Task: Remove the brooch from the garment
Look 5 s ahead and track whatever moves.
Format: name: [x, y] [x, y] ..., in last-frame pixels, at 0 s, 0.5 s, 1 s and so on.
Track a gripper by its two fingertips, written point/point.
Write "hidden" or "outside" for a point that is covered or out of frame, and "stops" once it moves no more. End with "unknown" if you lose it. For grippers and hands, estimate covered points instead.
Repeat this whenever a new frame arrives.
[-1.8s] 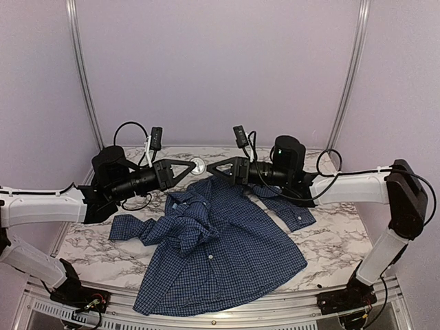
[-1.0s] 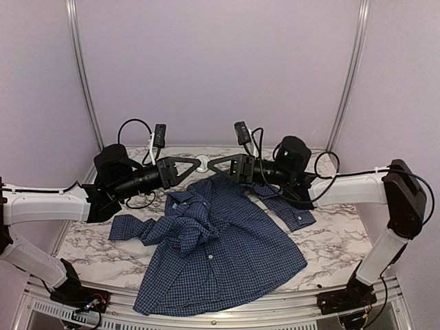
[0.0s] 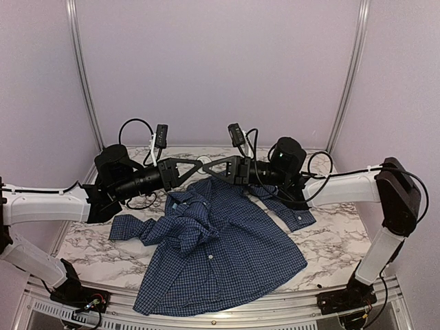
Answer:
round brooch: [203, 165] [203, 166] [203, 166] [203, 166] [202, 167] [202, 167] [201, 166] [202, 166] [194, 159] [189, 153] [189, 154]
robot's left gripper: [201, 164]/[201, 164] [201, 165]/[201, 165] [200, 166]/[200, 166] [200, 166]/[200, 166] [200, 167]/[200, 167] [199, 166]/[199, 166] [198, 166]/[198, 166] [199, 165]/[199, 165] [193, 160]/[193, 160] [182, 153]/[182, 153] [187, 157]/[187, 157]
robot's right gripper: [203, 168]/[203, 168] [202, 169]/[202, 169] [202, 169]/[202, 169] [202, 169]/[202, 169] [202, 170]/[202, 170] [201, 168]/[201, 168] [201, 168]/[201, 168] [201, 166]/[202, 167] [204, 161]/[207, 163] [211, 151]/[214, 154] [209, 141]/[212, 147]

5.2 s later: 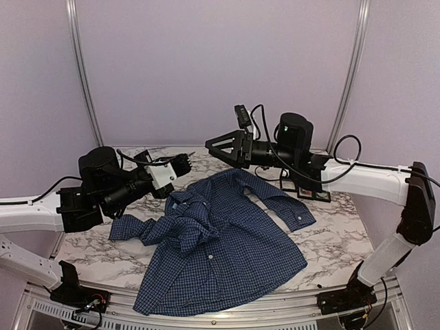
round brooch: [190, 155] [189, 162] [189, 163] [190, 164] [191, 164] [192, 165] [203, 170] [236, 170] [269, 168] [286, 176] [288, 180]
robot's left gripper: [186, 157]/[186, 157] [188, 168]/[188, 168] [189, 165]/[189, 165] [191, 167]/[191, 167] [191, 166]/[192, 169] [186, 163]/[194, 185] [168, 159]/[195, 187] [165, 170]/[196, 189] [162, 168]/[194, 185] [162, 169]/[193, 187] [158, 167]/[189, 184]
robot's right gripper: [206, 144]/[210, 151] [200, 158]/[203, 165] [198, 159]/[200, 166] [196, 159]/[197, 163] [196, 160]/[196, 160] [198, 161]/[198, 161] [208, 167]/[208, 167] [240, 169]/[240, 169] [276, 166]/[277, 166] [291, 175]/[291, 175] [290, 177]/[290, 177]

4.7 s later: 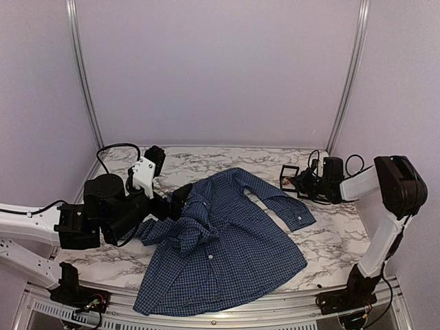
robot's left gripper: [160, 168]/[191, 186] [157, 167]/[188, 184] [157, 167]/[188, 184] [157, 167]/[188, 184] [157, 167]/[188, 184] [156, 167]/[187, 183] [151, 168]/[181, 177] [133, 178]/[158, 174] [135, 191]/[150, 184] [158, 195]/[168, 190] [162, 204]/[170, 201]
robot's right gripper: [291, 179]/[291, 179] [290, 177]/[290, 177] [292, 177]/[292, 177] [292, 180]/[292, 180] [291, 178]/[293, 181] [290, 177]/[294, 182] [290, 175]/[295, 182] [267, 166]/[276, 171] [209, 161]/[219, 159] [196, 188]/[206, 184] [202, 193]/[212, 188]

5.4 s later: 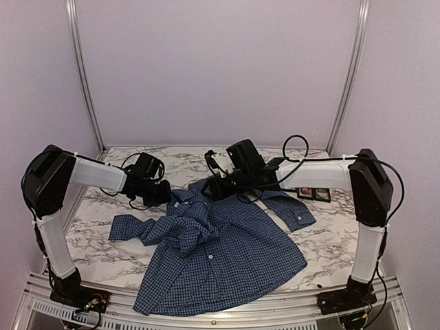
blue checked shirt: [215, 244] [212, 239] [210, 234] [209, 232] [209, 232] [209, 232] [208, 231] [205, 229] [198, 227] [193, 227] [191, 228]
robot's left gripper: [169, 199]/[169, 199] [170, 157]/[170, 157] [169, 148]/[169, 148] [147, 146]/[162, 144] [112, 199]/[127, 194] [109, 214]/[122, 210] [114, 216]/[114, 216] [73, 190]/[73, 190] [46, 149]/[47, 149] [52, 153]/[52, 153] [48, 159]/[48, 159]
robot's right gripper: [202, 193]/[212, 189] [204, 197]/[215, 193] [207, 195]/[218, 192] [218, 205]/[229, 203] [218, 203]/[229, 200] [217, 203]/[228, 201] [217, 203]/[228, 201] [220, 203]/[230, 201] [220, 203]/[231, 201] [221, 203]/[231, 201] [225, 202]/[236, 200]

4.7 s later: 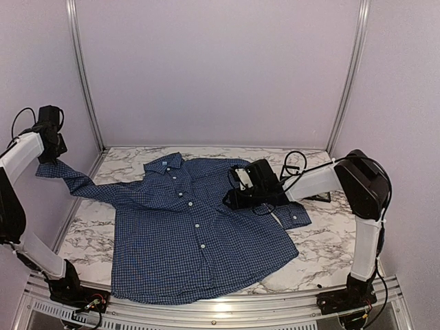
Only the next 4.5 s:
robot's left gripper: [49, 153]/[50, 153] [57, 177]/[61, 175] [91, 178]/[106, 172] [131, 179]/[134, 177] [135, 181]/[137, 180] [134, 168]/[136, 167] [125, 167]/[134, 162] [117, 153]/[137, 143] [132, 166]/[154, 159] [135, 161]/[157, 157]
robot's right gripper: [224, 201]/[234, 200] [225, 202]/[236, 200] [226, 199]/[236, 197] [228, 194]/[239, 193] [229, 191]/[240, 189] [227, 185]/[239, 184] [229, 175]/[242, 175] [227, 168]/[249, 167] [244, 157]/[267, 157] [252, 149]/[275, 151]

